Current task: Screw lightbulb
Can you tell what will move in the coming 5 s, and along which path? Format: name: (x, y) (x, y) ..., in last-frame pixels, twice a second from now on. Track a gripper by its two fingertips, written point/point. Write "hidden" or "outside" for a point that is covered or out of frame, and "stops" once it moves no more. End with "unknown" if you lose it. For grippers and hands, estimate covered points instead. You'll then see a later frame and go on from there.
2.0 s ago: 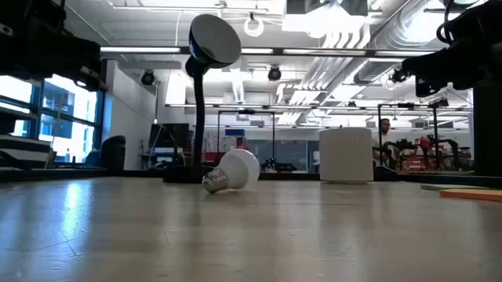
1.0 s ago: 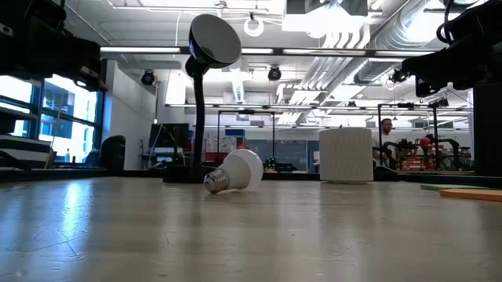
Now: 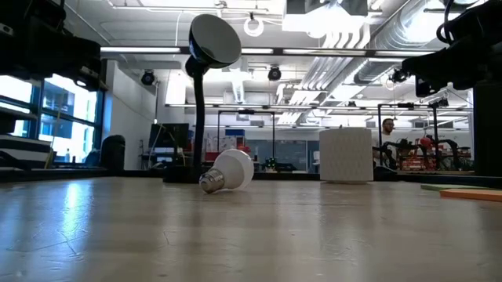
white light bulb: (229, 171) (231, 171) (233, 171) (234, 171) (234, 171) (235, 171) (240, 171) (235, 171) (231, 171) (228, 169) (246, 154)
robot's left gripper: (97, 48)/(97, 48) (123, 62)/(123, 61) (143, 100)/(143, 100) (183, 120)/(187, 119) (200, 148)/(215, 145) (144, 183)/(169, 176) (184, 189)/(214, 191) (194, 189)/(224, 195) (196, 186)/(219, 192) (205, 177)/(215, 178) (223, 155)/(228, 160)

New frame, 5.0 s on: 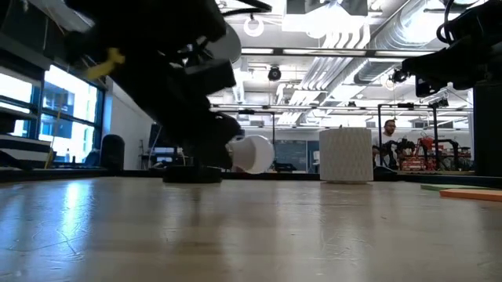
white light bulb: (246, 154) (337, 69) hidden hidden hidden hidden hidden hidden hidden hidden hidden
robot's left gripper: (223, 155)/(228, 160) (311, 92)/(316, 85) (318, 23)/(321, 9) outside outside outside outside outside outside outside outside
robot's right gripper: (402, 66)/(402, 66) (402, 66)/(402, 66) (402, 66)/(402, 66) (402, 65)/(402, 65) outside outside outside outside outside outside outside

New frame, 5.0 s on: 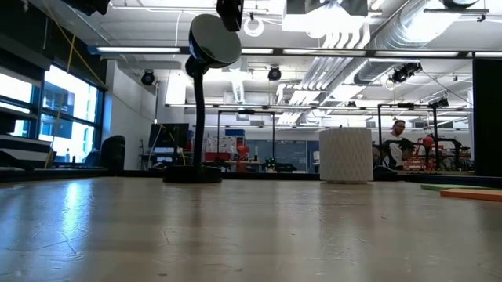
white light bulb: hidden hidden hidden (341, 3) (338, 1) (323, 5) (307, 32) (301, 47) stops
robot's left gripper: outside outside (218, 111)/(222, 94) (166, 107)/(180, 94) (190, 111)/(206, 106) (189, 120)/(207, 119) (210, 118)/(223, 118) (218, 120)/(230, 119) (210, 145)/(221, 146) (210, 141)/(222, 139) (192, 161)/(204, 164)
robot's right gripper: outside outside outside outside outside outside (294, 27)/(298, 35) (291, 42)/(296, 50) (292, 41)/(294, 50) (292, 44)/(295, 55) (293, 38)/(295, 51)

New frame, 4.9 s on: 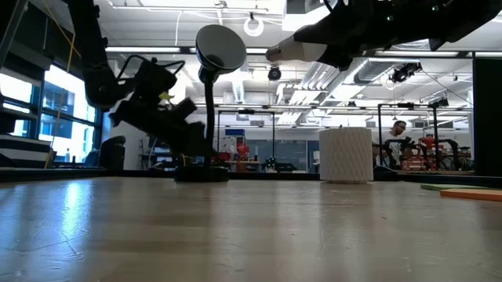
white light bulb: (300, 45) (299, 43) (294, 31) (285, 13) (258, 11) (247, 4) (245, 17) (249, 22) (252, 25) (257, 26) (267, 16)
black gooseneck desk lamp: (210, 102) (210, 102) (212, 99) (216, 95) (217, 90) (217, 89) (217, 90) (218, 93) (219, 94) (216, 90) (213, 85)
robot's left gripper: (202, 155)/(214, 156) (207, 133)/(219, 135) (220, 130)/(231, 129) (221, 139)/(232, 139) (202, 124)/(212, 123) (176, 85)/(185, 83) (200, 91)/(204, 88) (213, 113)/(219, 108) (222, 124)/(230, 121) (235, 125)/(242, 119) (229, 128)/(238, 125)
robot's right gripper: (293, 38)/(294, 51) (292, 34)/(294, 48) (293, 34)/(294, 49) outside/(288, 12) (246, 3)/(258, 7) (236, 5)/(252, 1) (236, 25)/(249, 19) (241, 24)/(253, 20) (241, 27)/(252, 24) (255, 41)/(263, 34) (265, 21)/(269, 16)

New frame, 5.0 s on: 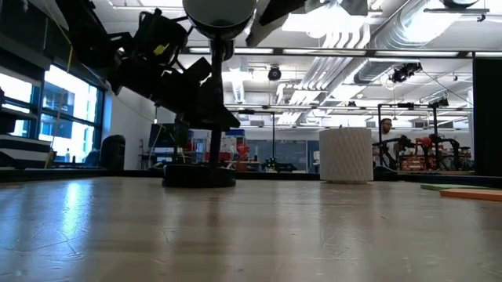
white light bulb: (267, 16) (297, 39) (318, 55) stops
black gooseneck desk lamp: (213, 85) (213, 84) (213, 84) (213, 84) (209, 84) (201, 83) (182, 81) (184, 83) (194, 82) stops
robot's left gripper: (229, 128)/(238, 125) (220, 119)/(229, 119) (208, 120)/(214, 124) (207, 148)/(210, 153) (188, 165)/(189, 171) (167, 176)/(174, 179) (153, 152)/(157, 155) (193, 138)/(195, 137) (206, 116)/(207, 110) (209, 115)/(211, 111) (211, 120)/(213, 119)
robot's right gripper: (265, 21)/(269, 16) (303, 47)/(302, 42) (311, 57)/(314, 55) stops

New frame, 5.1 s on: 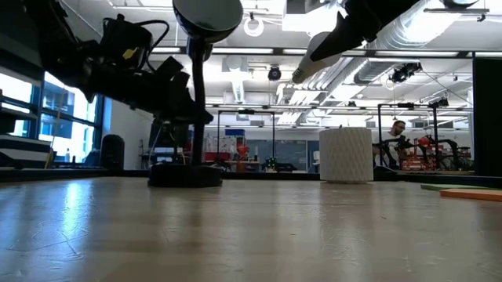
white light bulb: (319, 56) (319, 56) (319, 55) hidden hidden hidden (218, 5) (216, 6) (215, 10) (217, 12) (220, 12)
black gooseneck desk lamp: (197, 85) (183, 85) (187, 85) (187, 85) (187, 85) (187, 85) (188, 85) (190, 85) (193, 86) (195, 86) (197, 85)
robot's left gripper: (209, 120)/(211, 119) (189, 117)/(192, 117) (188, 121)/(198, 122) (165, 111)/(173, 111) (151, 83)/(159, 80) (155, 70)/(164, 68) (170, 48)/(173, 44) (171, 28)/(171, 20) (160, 66)/(166, 63) (180, 73)/(182, 72) (185, 55)/(186, 53)
robot's right gripper: (311, 58)/(314, 56) (311, 58)/(314, 56) (311, 57)/(314, 56) (310, 55)/(313, 54) outside outside (208, 2)/(223, 6) outside/(220, 5) (202, 8)/(219, 13) (205, 13)/(222, 17) (204, 13)/(219, 14)

